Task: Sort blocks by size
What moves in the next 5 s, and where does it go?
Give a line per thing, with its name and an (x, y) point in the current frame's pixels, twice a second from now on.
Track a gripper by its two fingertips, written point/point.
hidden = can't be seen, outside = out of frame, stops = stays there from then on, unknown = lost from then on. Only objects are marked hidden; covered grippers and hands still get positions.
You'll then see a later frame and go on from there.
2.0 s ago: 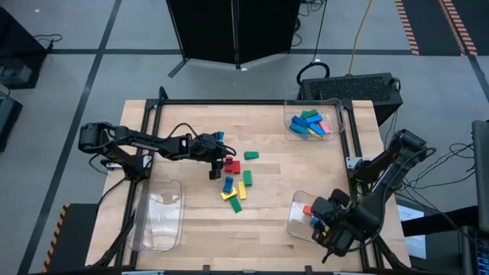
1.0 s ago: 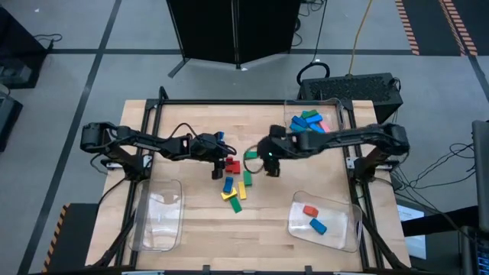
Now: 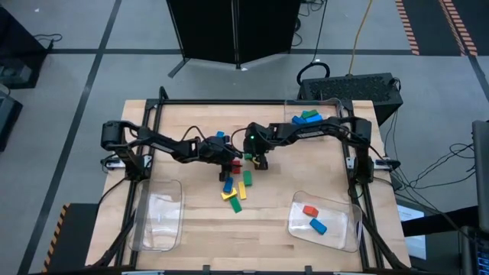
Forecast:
green block: (251, 155) (251, 155) (251, 155) (253, 156) (261, 155) (265, 154) hidden hidden (306, 208) (305, 219) (304, 221)
robot's right gripper: (251, 159)/(250, 148) (249, 161)/(249, 152) (249, 161)/(249, 156) (251, 161)/(251, 156) (258, 158)/(258, 153) (267, 161)/(268, 155) (284, 176)/(284, 170) (296, 193)/(297, 187) (302, 209)/(304, 202) (302, 226)/(304, 220) (302, 225)/(304, 220)

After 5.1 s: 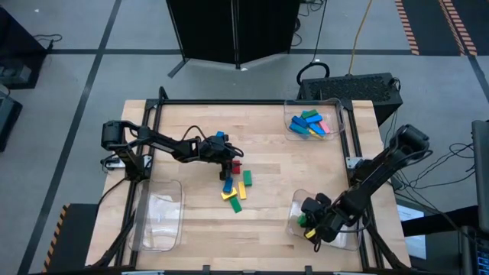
long yellow block: (242, 190) (242, 190) (242, 190) (242, 190) (242, 190) (242, 190) (242, 190) (242, 190) (244, 187) (249, 183) (250, 183)
robot's left gripper: (241, 156)/(242, 164) (241, 156)/(242, 164) (236, 152)/(237, 161) (226, 168)/(224, 178) (224, 184)/(220, 192) (222, 187)/(218, 196) (220, 186)/(216, 195) (220, 185)/(217, 194) stops
robot's right gripper: (301, 226)/(304, 219) (307, 233)/(310, 226) (299, 225)/(300, 218) (279, 191)/(283, 184) (246, 190)/(249, 183) (231, 204)/(233, 197) (232, 204)/(236, 198) (230, 206)/(240, 196) (234, 205)/(244, 193) (248, 195)/(257, 183) (255, 204)/(263, 192)

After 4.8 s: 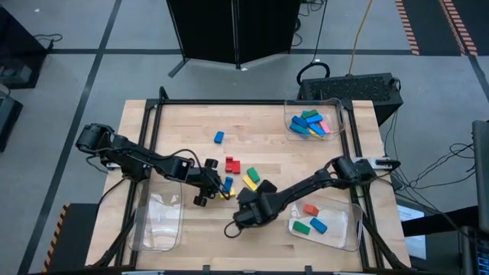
green block: hidden hidden hidden hidden (254, 196) (254, 196) (254, 196) (253, 195) (264, 186) (296, 201) (311, 217)
robot's right gripper: (247, 205)/(256, 193) (258, 202)/(264, 188) (255, 201)/(262, 186) (255, 201)/(262, 186) (256, 204)/(262, 190) (255, 200)/(260, 187) (253, 203)/(257, 190) (253, 197)/(255, 192) (266, 191)/(268, 185) (305, 200)/(309, 195) (316, 220)/(319, 215)

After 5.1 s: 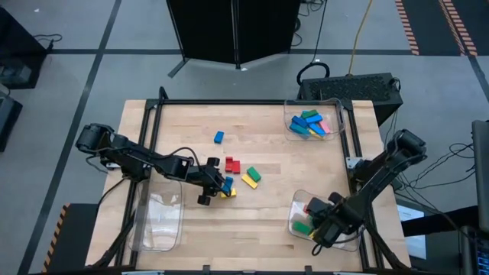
robot's left gripper: (225, 181)/(223, 190) (226, 181)/(224, 190) (226, 181)/(224, 190) (224, 174)/(223, 184) (226, 167)/(225, 176) (230, 165)/(229, 174) (231, 167)/(230, 172) (231, 168)/(230, 171) (231, 166)/(230, 173) (228, 158)/(228, 169) (227, 159)/(226, 170)
robot's right gripper: (317, 222)/(320, 217) (313, 226)/(318, 218) (311, 225)/(316, 215) (289, 206)/(294, 194) (277, 180)/(283, 169) (272, 180)/(278, 169) (268, 177)/(275, 166) (255, 172)/(261, 162) (249, 174)/(256, 164) (252, 181)/(261, 169) (251, 179)/(259, 170)

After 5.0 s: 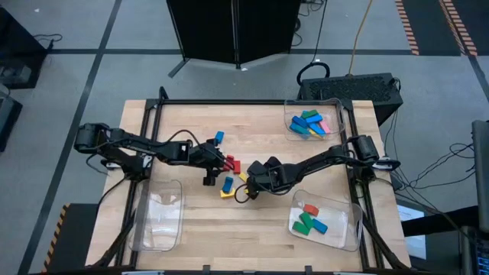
green block: hidden (253, 174) (242, 179) (233, 186) (230, 193) (229, 192) (229, 185) (208, 176) (185, 178) (170, 190) (163, 201)
robot's left gripper: (227, 159)/(226, 170) (230, 160)/(229, 171) (235, 172)/(231, 183) (236, 182)/(230, 192) (235, 186)/(231, 194) (234, 192)/(230, 198) (232, 186)/(230, 192) (209, 172)/(209, 179) (179, 175)/(180, 181) (167, 188)/(168, 195) (159, 198)/(160, 205)
robot's right gripper: (251, 179)/(259, 170) (253, 176)/(257, 171) (242, 182)/(245, 177) (233, 193)/(235, 187) (232, 200)/(233, 194) (231, 199)/(232, 194) (230, 191)/(231, 184) (247, 159)/(251, 152) (244, 160)/(247, 153) (241, 153)/(243, 145) (236, 143)/(236, 135)

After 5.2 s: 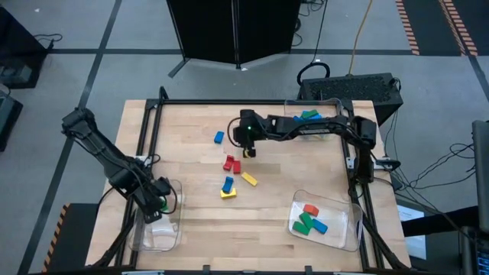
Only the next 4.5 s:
green block: (162, 205) (172, 207) stops
red arch block: (228, 163) (228, 163) (228, 163) (228, 163) (229, 162) (229, 162) (226, 162) (221, 164) (213, 167) (208, 169)
robot's left gripper: (158, 201)/(159, 208) (162, 199)/(164, 210) (158, 197)/(157, 211) (171, 170)/(171, 186) (175, 156)/(178, 172) (175, 155)/(178, 170) (180, 152)/(184, 167) (189, 158)/(190, 173) (199, 165)/(196, 179) (207, 163)/(204, 175)
robot's right gripper: (235, 139)/(235, 131) (241, 159)/(240, 150) (234, 168)/(236, 158) (229, 158)/(232, 149) (229, 157)/(232, 151) (230, 157)/(231, 154) (228, 155)/(228, 154) (226, 158)/(226, 157) (215, 162)/(216, 161) (212, 162)/(212, 162)

